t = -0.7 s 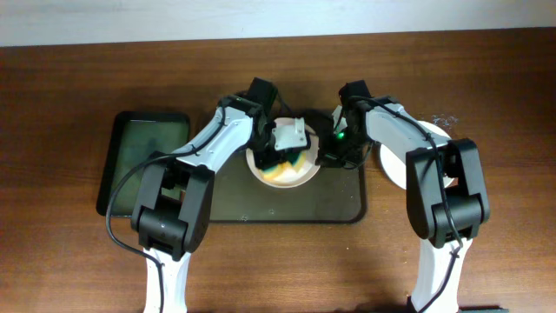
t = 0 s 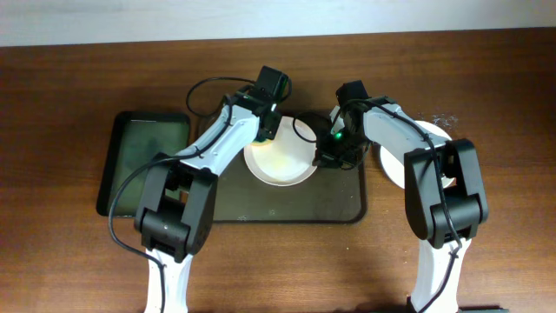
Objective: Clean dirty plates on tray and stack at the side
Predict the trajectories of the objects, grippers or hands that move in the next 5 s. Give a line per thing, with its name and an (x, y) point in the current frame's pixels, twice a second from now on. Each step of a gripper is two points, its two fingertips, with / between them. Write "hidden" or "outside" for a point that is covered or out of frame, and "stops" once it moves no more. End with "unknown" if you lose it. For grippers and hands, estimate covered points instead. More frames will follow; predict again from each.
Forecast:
white plate: (281, 151) (292, 147) (304, 142) (319, 143) (348, 143) (417, 142) (417, 155) stops
green and yellow sponge: (263, 132) (247, 135) (232, 138) (228, 138) (228, 138) (224, 137) (198, 137) (154, 159) stops
robot's left gripper: (256, 120)/(256, 120) (219, 128)/(219, 128) (228, 131)/(228, 131) (229, 131)/(229, 131) (229, 131)/(229, 131) (229, 131)/(229, 131) (189, 120)/(189, 120) (144, 148)/(144, 148) (128, 151)/(169, 149) (128, 111)/(172, 110) (129, 111)/(172, 110)
robot's right gripper: (316, 165)/(316, 165) (325, 163)/(325, 163) (352, 145)/(353, 145) (360, 125)/(360, 125) (377, 142)/(377, 142) (457, 170)/(457, 170) (430, 153)/(451, 166) (375, 131)/(412, 139) (375, 131)/(418, 138) (415, 146)/(470, 153) (422, 130)/(480, 129)

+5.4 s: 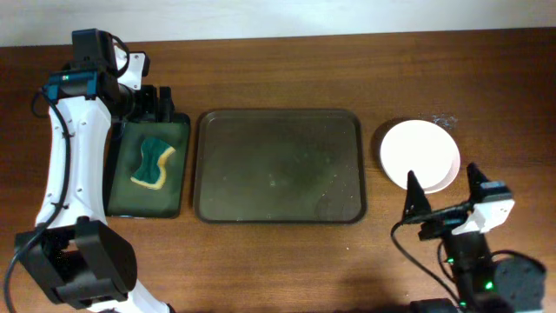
robot's left gripper: (129, 111)/(172, 110) (129, 111)/(172, 110) (129, 111)/(172, 110) (129, 111)/(172, 110) (129, 111)/(172, 110) (102, 88)/(159, 92) (79, 147)/(149, 150) (145, 191)/(195, 197) (148, 194)/(197, 202) stops
robot's right gripper: (410, 171)/(466, 164) (395, 180)/(444, 174) (385, 191)/(429, 186) stops

